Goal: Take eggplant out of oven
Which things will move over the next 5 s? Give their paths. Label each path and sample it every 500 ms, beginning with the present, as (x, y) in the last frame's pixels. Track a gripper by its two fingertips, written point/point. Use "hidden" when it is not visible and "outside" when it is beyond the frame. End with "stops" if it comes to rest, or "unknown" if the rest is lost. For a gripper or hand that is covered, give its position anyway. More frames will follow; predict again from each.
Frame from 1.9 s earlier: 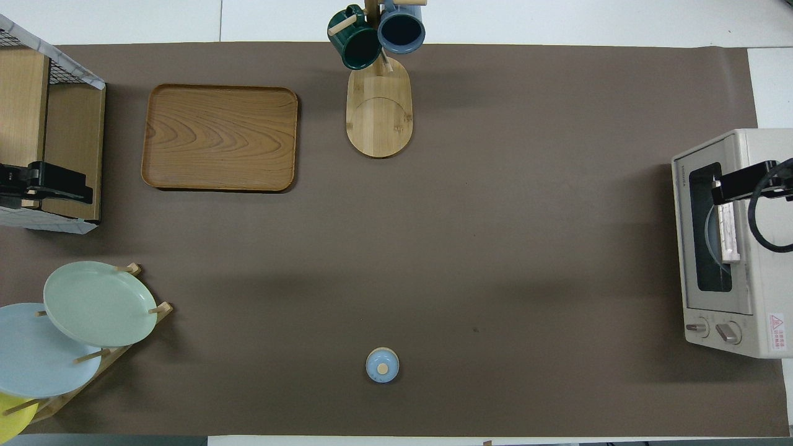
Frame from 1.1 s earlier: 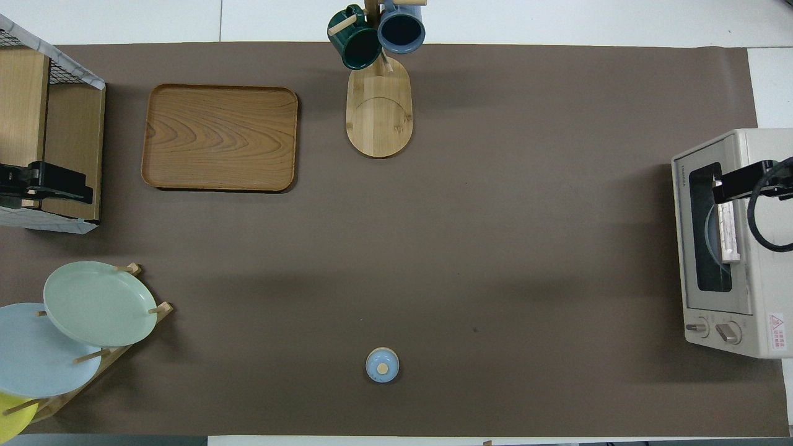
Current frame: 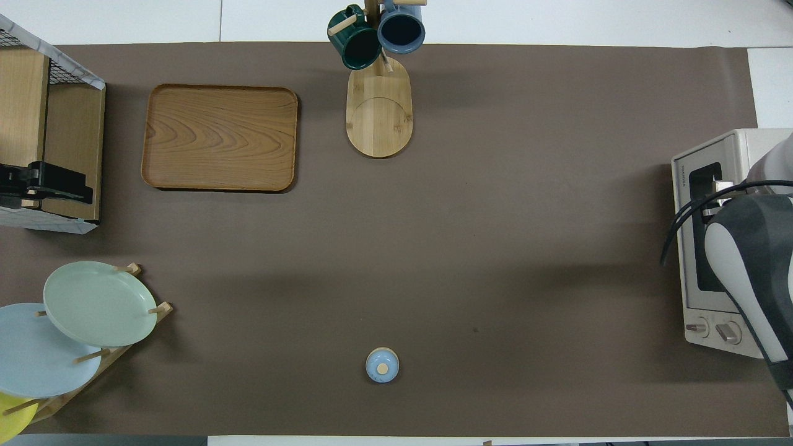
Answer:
toaster oven door: (711, 225) (711, 225) (691, 225) (654, 230) (643, 233) (643, 233) (643, 233) (643, 233) (643, 233) (643, 233) hidden
robot's right gripper: (730, 225)/(729, 225) (726, 227)/(725, 227) (689, 228)/(689, 228) (614, 223)/(614, 223) (591, 222)/(591, 222) (555, 217)/(552, 217) (640, 222)/(607, 220) (677, 231)/(648, 229) (666, 230)/(643, 229) (660, 233)/(659, 233) (580, 226)/(578, 227)

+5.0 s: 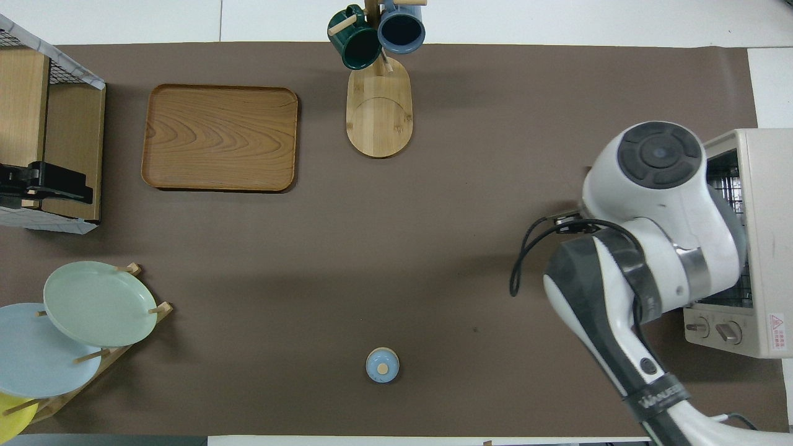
toaster oven door: hidden (643, 233) (643, 233) (643, 233) (643, 233) (643, 233) (643, 233) (643, 233) (643, 233) (673, 228) (703, 225)
light blue plate: hidden (518, 228) (395, 247) (383, 249) stops
purple eggplant: hidden (525, 216) (400, 238) (396, 254) stops
robot's left gripper: (82, 194)/(14, 199) (82, 194)/(14, 199) (82, 194)/(14, 199) (82, 194)/(14, 199) (94, 191)/(26, 194) (180, 204)/(118, 198) (317, 205)/(264, 201) (380, 228)/(333, 222) (412, 257)/(368, 249) (410, 260)/(367, 252) (407, 264)/(368, 257)
robot's right gripper: (580, 226)/(578, 227) (457, 225)/(456, 225) (353, 243)/(353, 243) (340, 248)/(339, 248) (372, 240)/(341, 238) (496, 213)/(495, 213) (561, 228)/(561, 228) (580, 230)/(580, 230) (594, 228)/(594, 228) (637, 217)/(636, 217) (705, 213)/(705, 213)

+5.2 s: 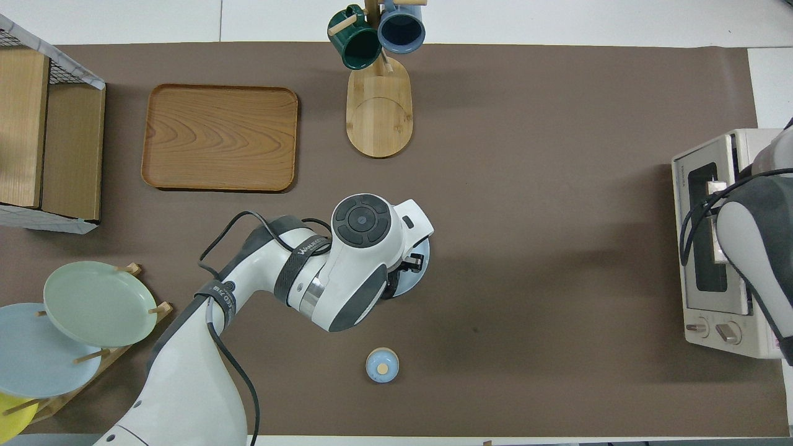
purple eggplant: (395, 256) (391, 251) (365, 224) (313, 186) (257, 166) (225, 148) stops
robot's left gripper: (404, 264)/(371, 258) (393, 257)/(378, 254) (370, 228)/(354, 227) (315, 191)/(299, 191) (258, 173)/(243, 174) (224, 150)/(209, 152) (226, 148)/(208, 150) (232, 143)/(190, 147) (196, 130)/(149, 135) (150, 142)/(92, 143) (128, 176)/(65, 176)
robot's right gripper: (723, 214)/(722, 214) (750, 208)/(725, 212) (778, 203)/(715, 213) (763, 207)/(698, 217) (786, 210)/(719, 216) outside/(725, 210) outside/(727, 203) stops

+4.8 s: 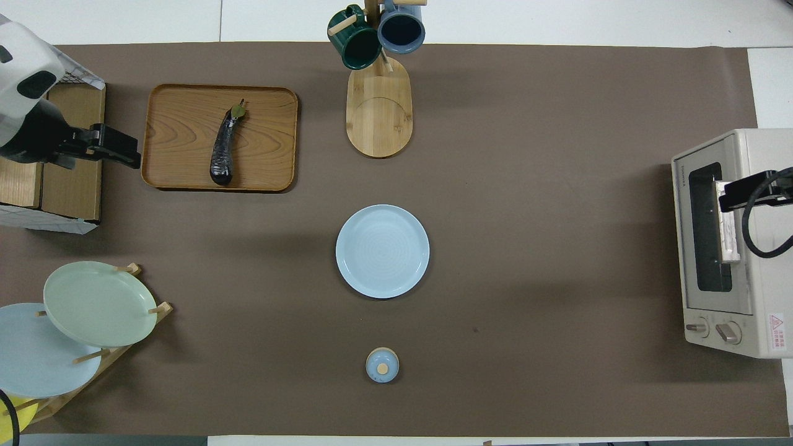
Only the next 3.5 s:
robot's left gripper: (132, 160)/(69, 160) (131, 208)/(69, 208) (133, 222)/(70, 221) (115, 222)/(49, 221) (111, 216)/(43, 218) stops

